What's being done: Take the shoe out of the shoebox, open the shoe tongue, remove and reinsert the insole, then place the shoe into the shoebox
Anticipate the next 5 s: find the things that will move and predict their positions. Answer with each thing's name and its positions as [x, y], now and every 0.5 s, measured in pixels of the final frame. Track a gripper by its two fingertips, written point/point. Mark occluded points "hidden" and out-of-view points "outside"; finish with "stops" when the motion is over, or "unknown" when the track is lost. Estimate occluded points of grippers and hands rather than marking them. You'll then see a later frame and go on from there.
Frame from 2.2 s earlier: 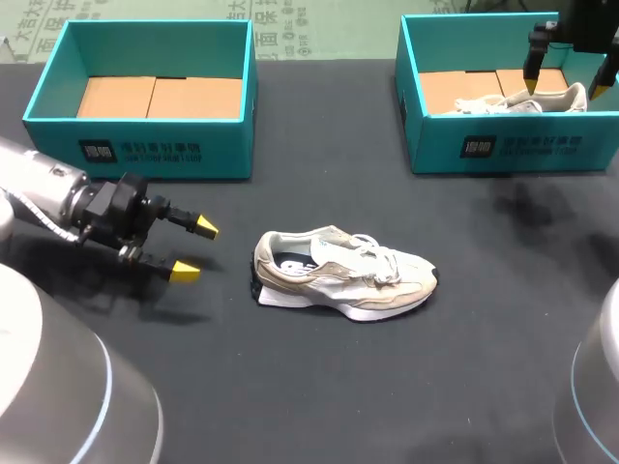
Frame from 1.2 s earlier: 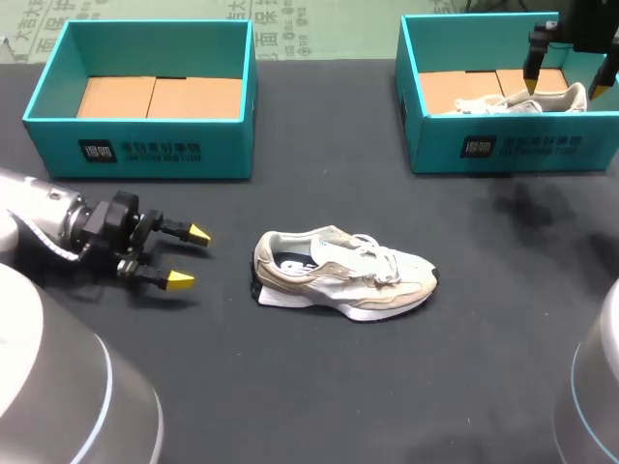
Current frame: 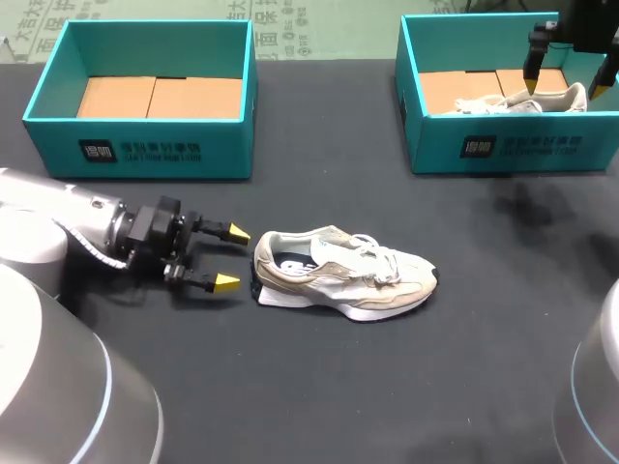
robot's left gripper: [248, 242]/[239, 279] [264, 244]/[255, 281] [269, 249]/[261, 287] [276, 251]/[270, 289] [281, 252]/[276, 291] [288, 253]/[284, 291] [293, 253]/[289, 291] stops
robot's right gripper: [533, 91]/[589, 95] [533, 91]/[589, 95] [533, 91]/[589, 95] [533, 91]/[589, 95] [533, 91]/[589, 95] [533, 91]/[589, 95] [533, 91]/[589, 95] [533, 91]/[589, 95] [533, 91]/[589, 95] [487, 104]/[542, 108] [423, 132]/[480, 137]

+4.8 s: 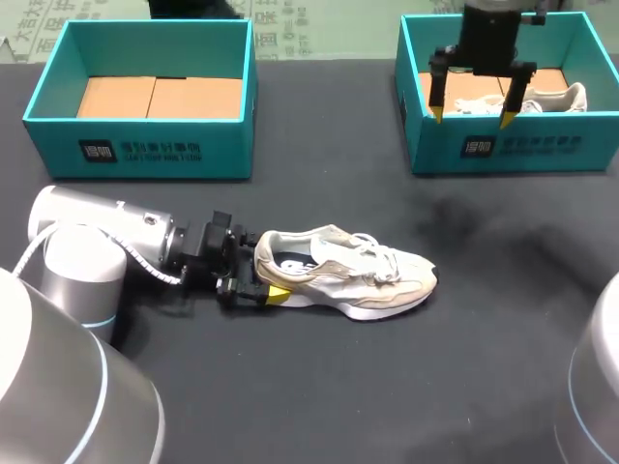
robot's right gripper: [442, 119]/[498, 124] [421, 136]/[478, 141] [396, 158]/[453, 164] [355, 205]/[413, 211] [344, 211]/[401, 213] [306, 216]/[360, 212] [300, 236]/[352, 228] [297, 252]/[348, 243] [305, 258]/[352, 249] [317, 258]/[349, 251] [330, 254]/[349, 251]

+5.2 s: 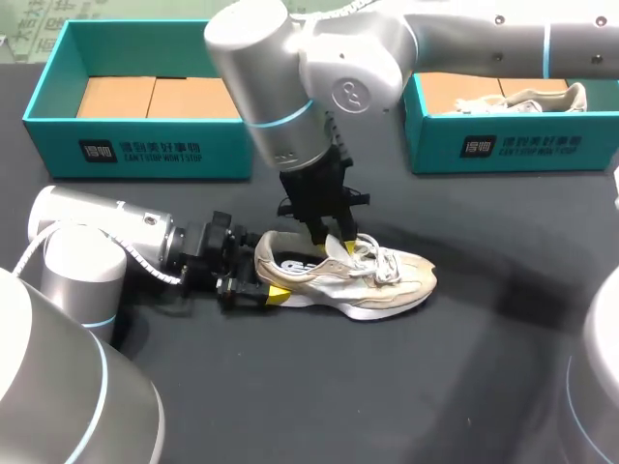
robot's right gripper: [335, 252]/[351, 250] [353, 246]/[357, 246] [388, 242]/[392, 243] [408, 251]/[412, 252] [411, 266]/[420, 270] [402, 239]/[449, 258] [382, 192]/[441, 199] [331, 175]/[355, 169] [304, 173]/[305, 172] [294, 203]/[295, 201] [302, 215]/[303, 214]

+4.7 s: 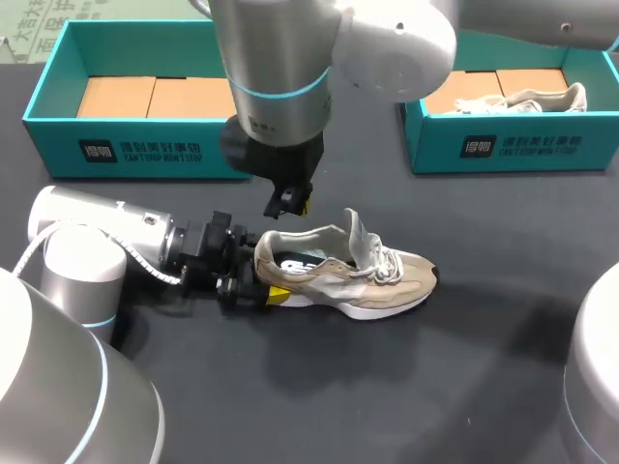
robot's right gripper: [298, 215]/[299, 213] [300, 222]/[301, 220] [305, 235]/[306, 234] [300, 259]/[300, 258] [314, 267]/[314, 266] [335, 265]/[336, 264] [338, 270]/[342, 256] [333, 280]/[337, 266] [337, 285]/[339, 278] [337, 282]/[338, 279] [345, 273]/[345, 270]

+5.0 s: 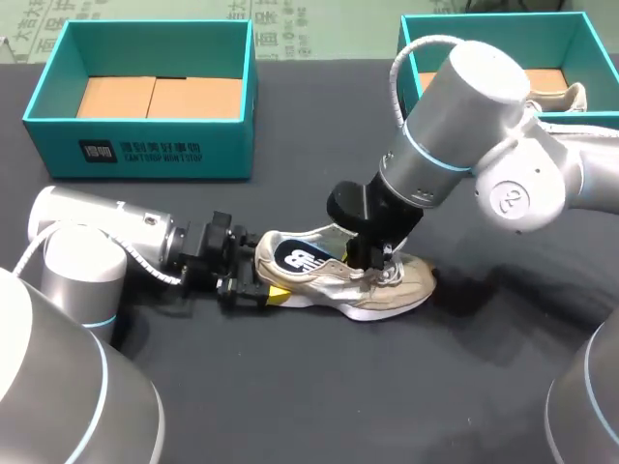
black insole with white logo: [347, 273] [347, 267] [330, 261] [312, 255] [309, 254] [309, 254] [309, 254] [309, 254] [309, 254] [309, 255] [295, 246]
robot's right gripper: [345, 273]/[345, 270] [342, 258]/[341, 255] [318, 249]/[316, 245] [304, 243]/[303, 240] [307, 249]/[303, 229] [304, 245]/[303, 214] [298, 246]/[299, 219] [297, 243]/[297, 222] [287, 243]/[287, 232] [284, 251]/[284, 244] [277, 243]/[277, 241]

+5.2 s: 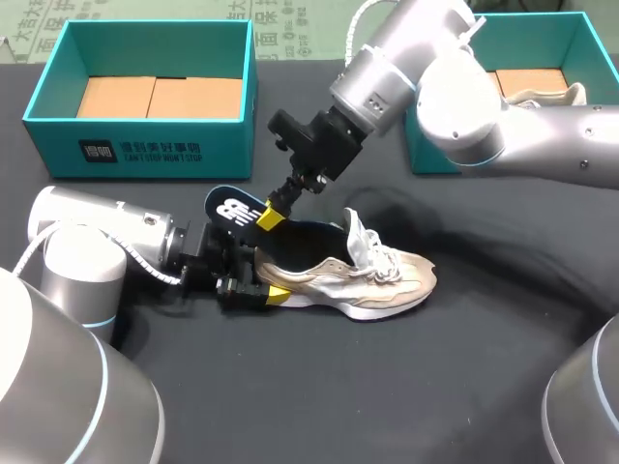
black insole with white logo: [285, 239] [274, 231] [245, 194] [248, 174] [254, 142] [288, 132] [345, 129] [401, 128] [446, 144] [471, 168] [469, 177]
robot's right gripper: [262, 227]/[262, 225] [249, 220]/[249, 218] [222, 177]/[221, 175] [217, 149]/[216, 147] [238, 126]/[238, 124] [276, 92]/[277, 90] [335, 93]/[336, 92] [399, 88]/[399, 86] [439, 101]/[440, 99] [468, 131]/[467, 129] [460, 142]/[459, 140]

